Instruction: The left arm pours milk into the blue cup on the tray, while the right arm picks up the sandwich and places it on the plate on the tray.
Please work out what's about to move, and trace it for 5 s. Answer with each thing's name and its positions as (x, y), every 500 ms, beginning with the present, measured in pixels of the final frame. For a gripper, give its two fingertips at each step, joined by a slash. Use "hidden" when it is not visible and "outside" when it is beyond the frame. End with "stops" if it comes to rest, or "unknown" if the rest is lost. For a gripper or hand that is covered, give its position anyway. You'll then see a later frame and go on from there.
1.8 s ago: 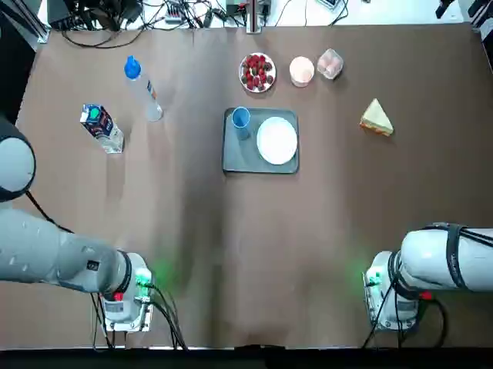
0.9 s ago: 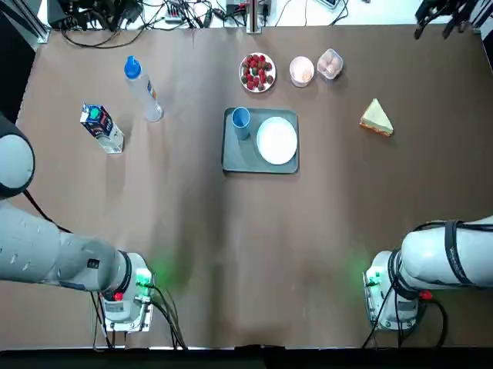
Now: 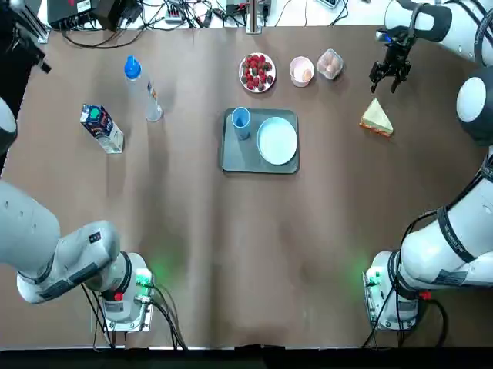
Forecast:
triangular sandwich: (377, 120) (377, 120) (377, 120) (377, 120) (377, 120) (377, 121) (377, 121) (356, 105) (317, 102) (286, 116) (279, 126)
left gripper: (44, 54)/(49, 72) (49, 85)/(50, 104) (53, 95)/(53, 116) (64, 101)/(63, 124) (75, 109)/(73, 132) (83, 116)/(82, 141) (92, 123)/(91, 149) (100, 124)/(98, 148) (104, 126)/(102, 148) (107, 127)/(105, 147) (110, 128)/(108, 146)
right gripper: (373, 91)/(393, 92) (376, 94)/(394, 93) (377, 96)/(393, 94) (375, 98)/(388, 97) (373, 102)/(384, 101) (373, 108)/(380, 106) (373, 113)/(377, 111) (352, 96)/(356, 93) (315, 90)/(319, 88) (286, 105)/(290, 104) (279, 116)/(283, 115)

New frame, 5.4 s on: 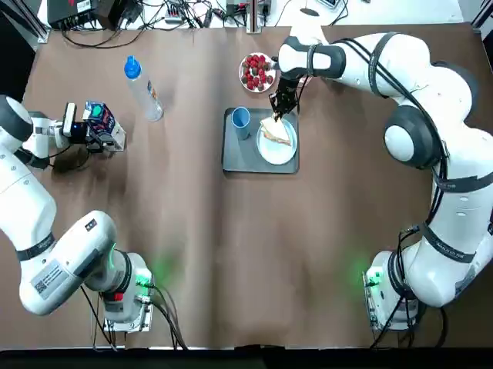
blue and white milk carton: (105, 127) (106, 125) (97, 113) (93, 87) (96, 55) (122, 37) (170, 40) (201, 65) (213, 89) (214, 95) (217, 98)
left gripper: (112, 126)/(111, 144) (113, 123)/(111, 141) (105, 112)/(103, 129) (101, 87)/(98, 104) (101, 56)/(96, 73) (123, 38)/(117, 56) (166, 38)/(162, 58) (193, 58)/(191, 79) (206, 80)/(204, 101) (206, 85)/(205, 105) (209, 88)/(207, 108)
right gripper: (275, 121)/(279, 119) (273, 122)/(283, 122) (293, 95)/(308, 96) outside outside outside (419, 5)/(450, 3) stops

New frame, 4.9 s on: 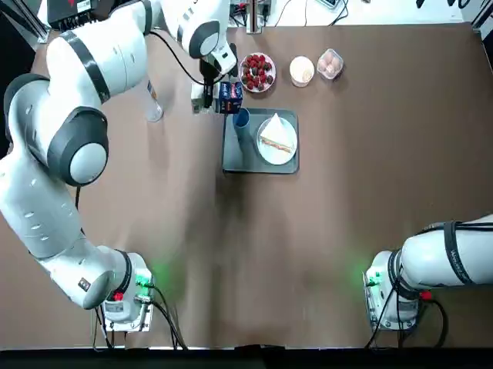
blue and white milk carton: (216, 98) (217, 100) (217, 100) (209, 91) (179, 67) (120, 50) (82, 58) (71, 78) (90, 100) (101, 112) (107, 120)
left gripper: (209, 88)/(207, 108) (209, 90)/(208, 110) (210, 90)/(208, 110) (201, 82)/(199, 102) (170, 60)/(168, 80) (117, 49)/(112, 68) (86, 62)/(80, 80) (79, 82)/(76, 100) (98, 101)/(96, 118) (110, 112)/(108, 129) (115, 119)/(114, 136)

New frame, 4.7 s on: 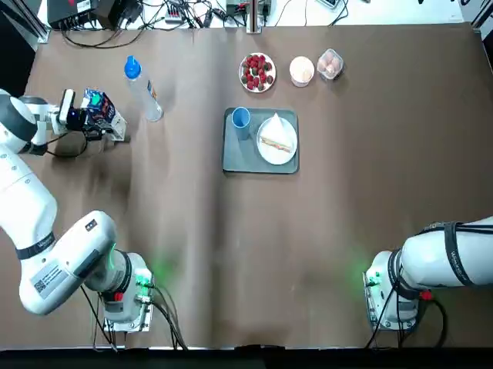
left gripper: (112, 115)/(111, 131) (117, 121)/(115, 138) (102, 106)/(99, 125) (86, 90)/(82, 110) (78, 72)/(73, 93) (119, 45)/(115, 63) (142, 28)/(139, 45) (147, 21)/(144, 37) (144, 13)/(141, 30) (136, 13)/(132, 31) (128, 14)/(123, 31)

